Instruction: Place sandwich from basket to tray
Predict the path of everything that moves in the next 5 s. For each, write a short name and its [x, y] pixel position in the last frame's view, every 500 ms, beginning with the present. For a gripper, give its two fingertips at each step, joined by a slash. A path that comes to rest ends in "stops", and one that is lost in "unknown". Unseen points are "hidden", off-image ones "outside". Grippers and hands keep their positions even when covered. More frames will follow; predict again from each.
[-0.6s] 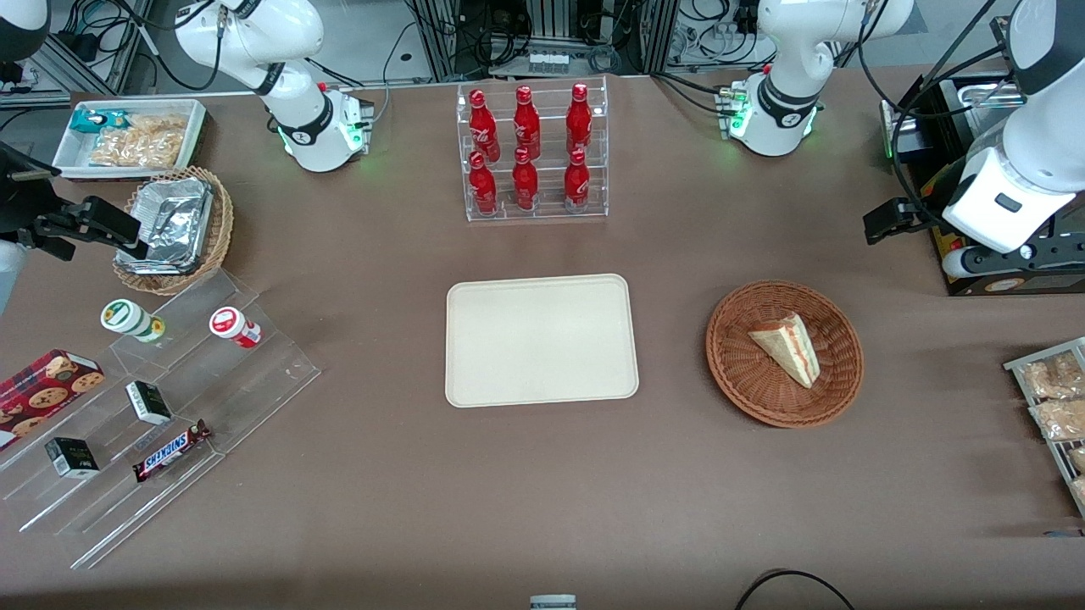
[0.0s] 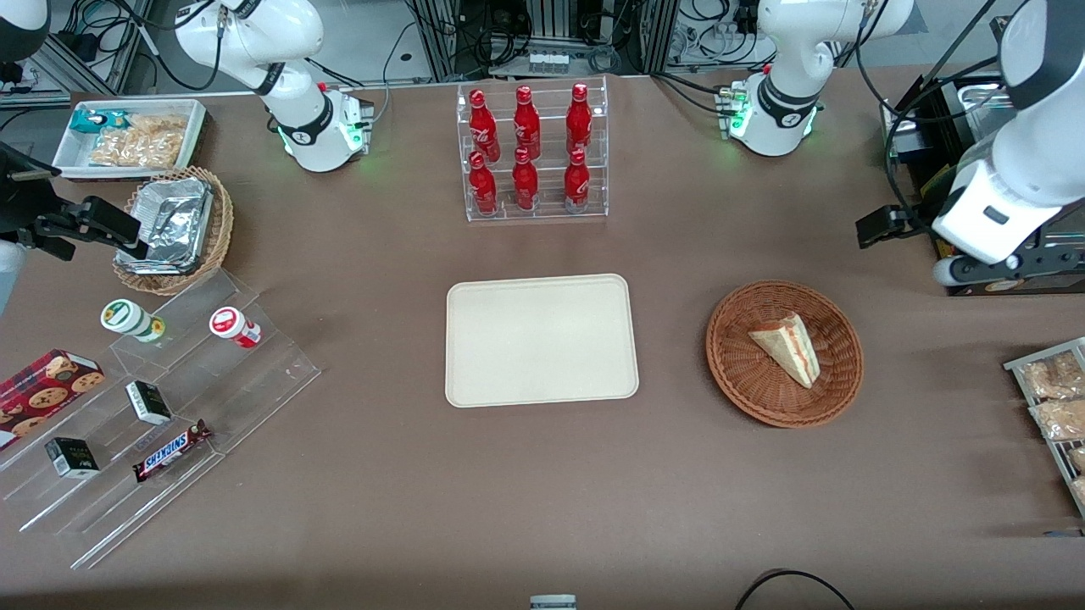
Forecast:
triangular sandwich: [788, 347] [788, 347] [788, 347] [788, 347] [788, 347] [788, 347] [788, 347] [790, 352] [770, 341] [681, 348] [612, 342]
gripper: [863, 242]/[929, 233] [832, 276]/[890, 269] [806, 309]/[858, 302] [798, 322]/[847, 310] [792, 340]/[829, 315] [789, 347]/[814, 312] [773, 347]/[797, 312] [781, 342]/[792, 330] [771, 321]/[780, 320] [680, 321]/[688, 320] [611, 315]/[619, 315]

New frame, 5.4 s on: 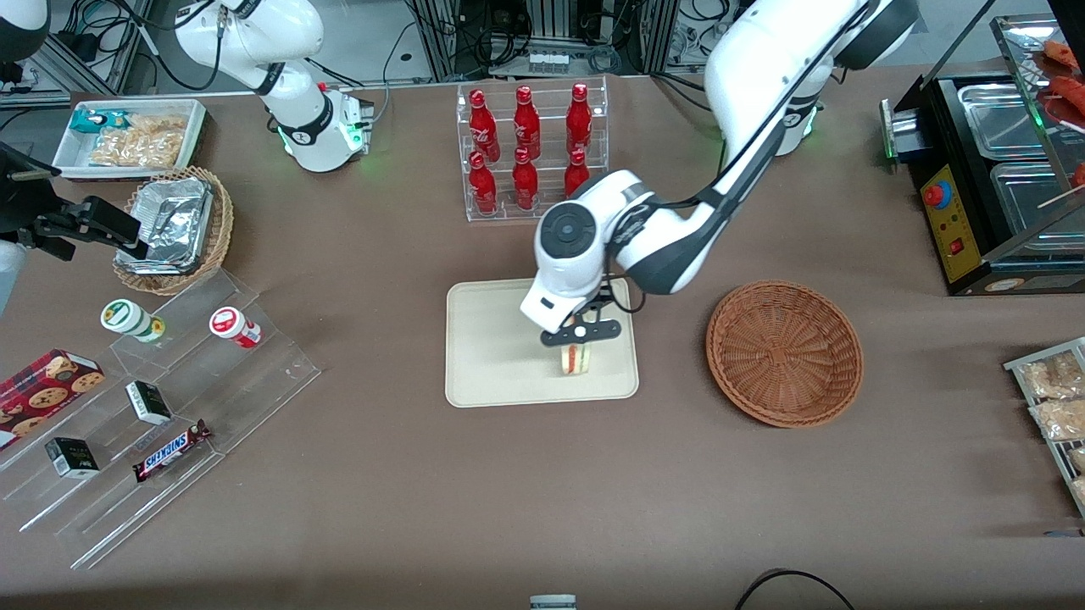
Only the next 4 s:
triangular sandwich: [575, 344] [553, 354] [545, 341] stops
gripper: [571, 316]/[579, 315] [548, 330]/[555, 328] [541, 322]/[548, 320] [529, 321]/[551, 315] [524, 321]/[571, 308] [586, 340]/[633, 319] [668, 344]/[717, 322] [721, 320]/[775, 305] [787, 270]/[847, 268]

